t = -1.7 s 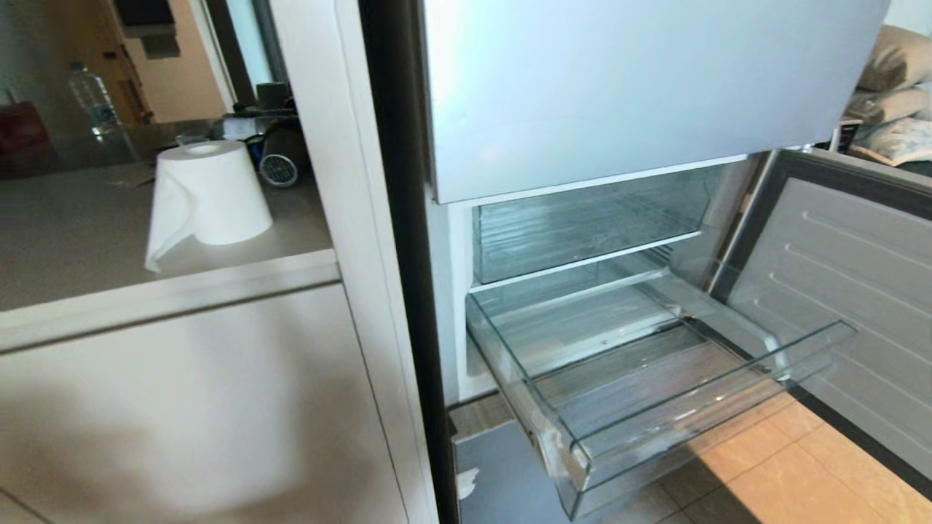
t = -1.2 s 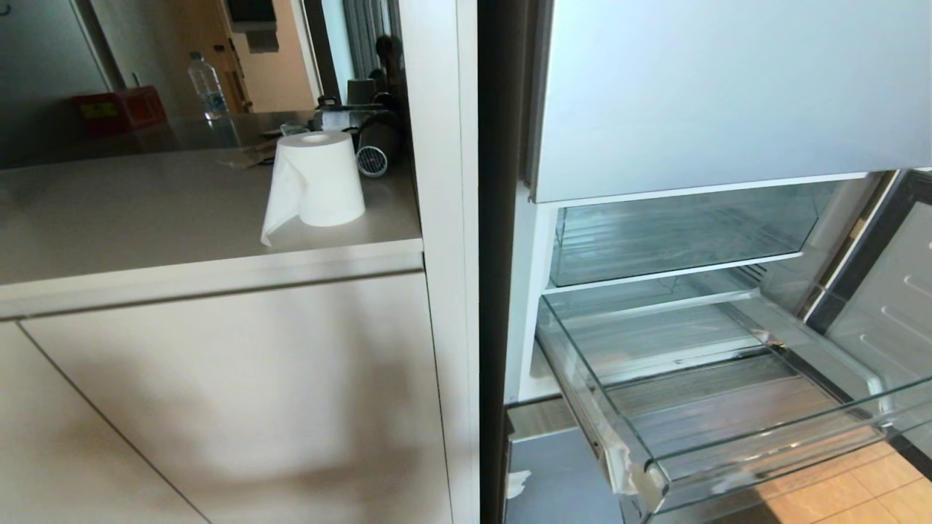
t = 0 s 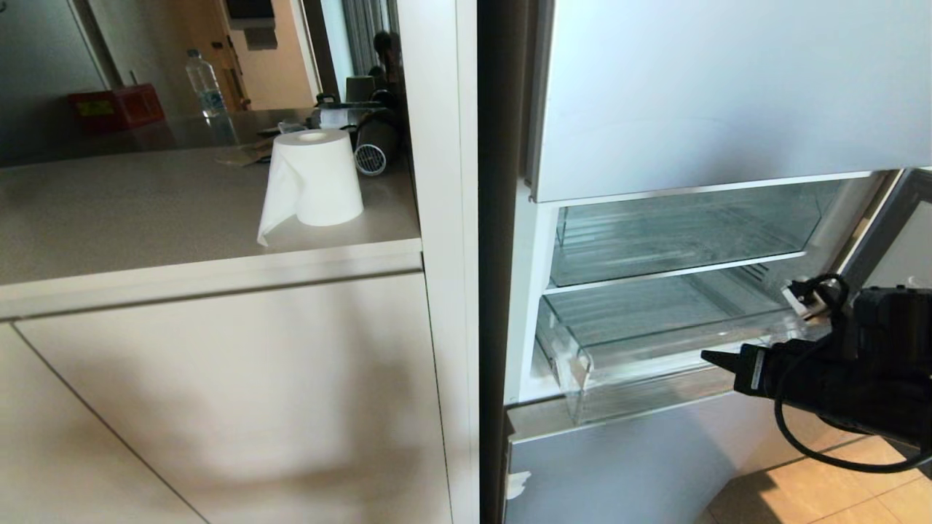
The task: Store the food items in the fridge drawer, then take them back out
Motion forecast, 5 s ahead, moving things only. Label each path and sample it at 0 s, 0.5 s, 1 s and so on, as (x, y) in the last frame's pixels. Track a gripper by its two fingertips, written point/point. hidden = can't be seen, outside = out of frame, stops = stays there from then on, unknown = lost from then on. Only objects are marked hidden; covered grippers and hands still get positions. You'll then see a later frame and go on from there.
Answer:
clear plastic fridge drawer: (681, 335) (677, 329) (673, 322) (668, 316) (664, 310) (664, 310) (636, 308) (567, 303) (491, 302) (424, 306) (422, 306)
silver fridge door: (888, 323) (888, 323) (888, 323) (888, 323) (888, 323) (888, 323) (875, 317) (843, 302) (800, 288) (751, 280) (750, 281)
black robot gripper: (700, 355)/(703, 351) (685, 353)/(687, 349) (669, 351)/(671, 347) (655, 346)/(656, 341) (684, 349)/(687, 345) (731, 368)/(734, 364) outside outside outside outside outside

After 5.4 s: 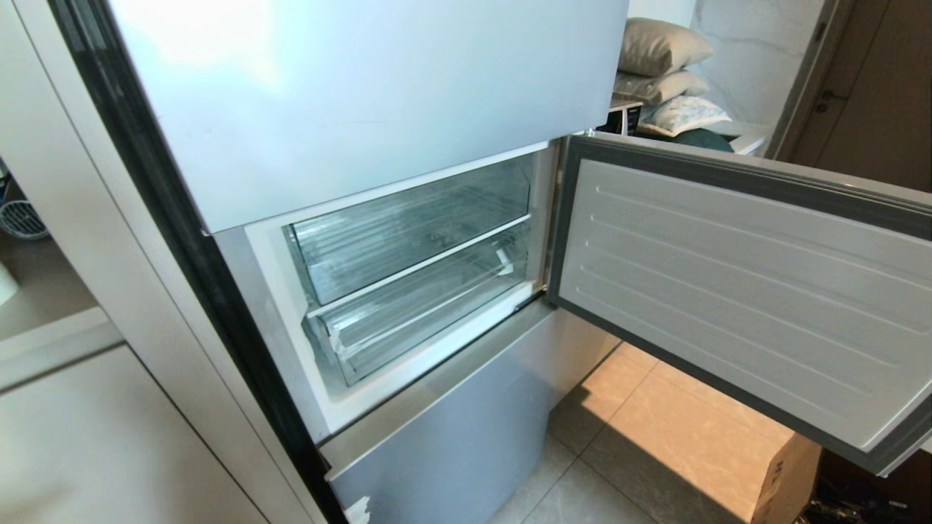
silver fridge door: (750, 281) (750, 281) (750, 281) (751, 296) (746, 326) (711, 344) (654, 357) (547, 343) (427, 314) (415, 293) (415, 293)
black robot gripper: outside outside outside outside outside outside (696, 303)/(699, 297) (608, 300)/(611, 294) (481, 299)/(484, 293) (536, 322)/(539, 315) (765, 335)/(769, 326)

